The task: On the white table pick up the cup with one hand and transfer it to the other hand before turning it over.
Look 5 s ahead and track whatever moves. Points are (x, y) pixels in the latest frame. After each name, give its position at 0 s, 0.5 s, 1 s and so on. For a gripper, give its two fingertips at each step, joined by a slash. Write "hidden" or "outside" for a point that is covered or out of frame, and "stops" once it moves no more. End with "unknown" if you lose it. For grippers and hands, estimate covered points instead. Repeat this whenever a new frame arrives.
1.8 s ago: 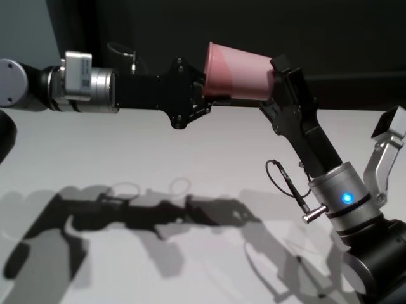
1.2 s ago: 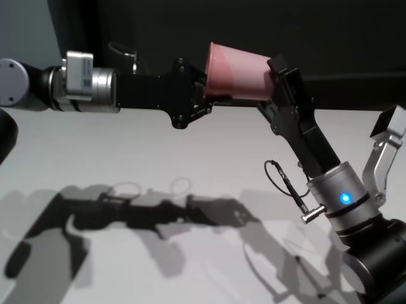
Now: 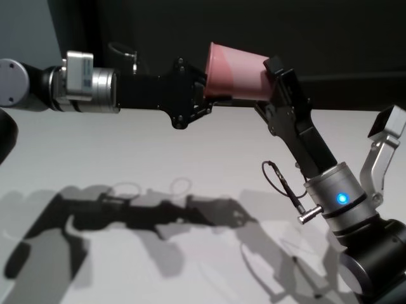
robot's left gripper: (233, 94)/(233, 97) (233, 94)/(233, 97) (233, 93)/(233, 97) (233, 93)/(233, 97) (235, 90)/(235, 101) (239, 79)/(237, 112) (239, 70)/(236, 122) (238, 67)/(234, 125) (231, 70)/(228, 128) (215, 71)/(214, 129) (189, 62)/(196, 119)

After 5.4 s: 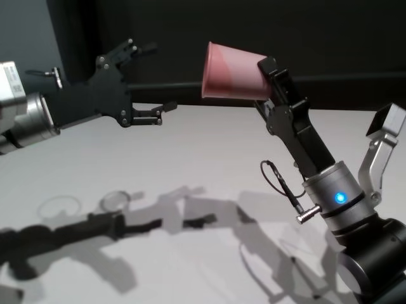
pink cup: (237, 74) (238, 74) (238, 74) (238, 74) (237, 74) (237, 74) (237, 74) (239, 74) (239, 74) (247, 77) (269, 80)
robot's left gripper: (163, 52)/(180, 105) (140, 58)/(164, 102) (133, 89)/(157, 126) (127, 117)/(151, 151) (124, 134)/(149, 167) stops
robot's right gripper: (262, 47)/(246, 67) (262, 47)/(246, 67) (262, 47)/(246, 67) (262, 47)/(246, 67) (262, 47)/(246, 67) (262, 47)/(246, 67) (262, 47)/(246, 67) (262, 47)/(246, 67) (262, 47)/(248, 68) (271, 50)/(261, 70) (293, 53)/(289, 73)

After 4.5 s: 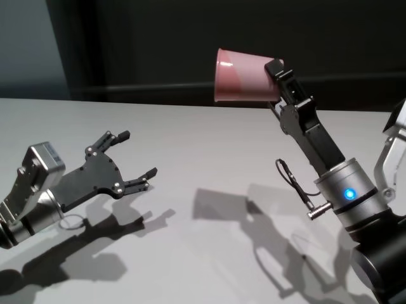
pink cup: (247, 77) (269, 80) (285, 82) (280, 86) (274, 91) (265, 98) (253, 113) (241, 140) (232, 160) (224, 169) (218, 174)
robot's right gripper: (271, 50)/(261, 70) (293, 53)/(289, 73) (298, 55)/(302, 73) (287, 58)/(298, 73) (274, 64)/(289, 76) (262, 71)/(279, 79) (242, 84)/(262, 88) (221, 113)/(243, 112) (207, 139)/(229, 134) (198, 151)/(220, 144) (189, 158)/(211, 149)

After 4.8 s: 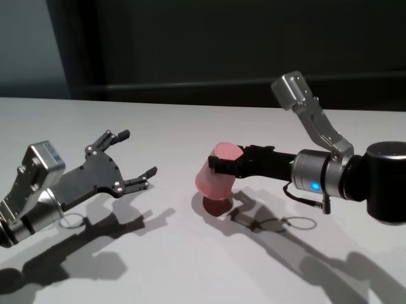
pink cup: (218, 172) (218, 177) (218, 183) (222, 191) (224, 195) stops
robot's right gripper: (192, 155)/(214, 147) (186, 163)/(208, 152) (186, 171)/(207, 158) (188, 178)/(209, 165) (189, 184)/(210, 171) (189, 185)/(211, 172) (187, 187)/(213, 171) (186, 187)/(215, 169) (188, 178)/(217, 161) (190, 155)/(220, 139) (196, 134)/(228, 123)

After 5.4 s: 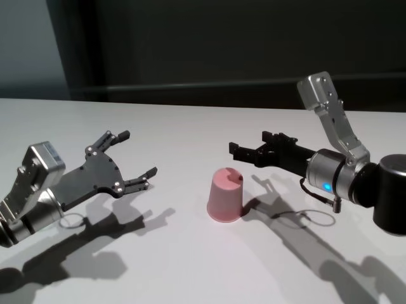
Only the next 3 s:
robot's right gripper: (211, 137)/(242, 128) (227, 145)/(259, 137) (241, 148)/(274, 142) (258, 155)/(291, 152) (267, 161)/(300, 160) stops

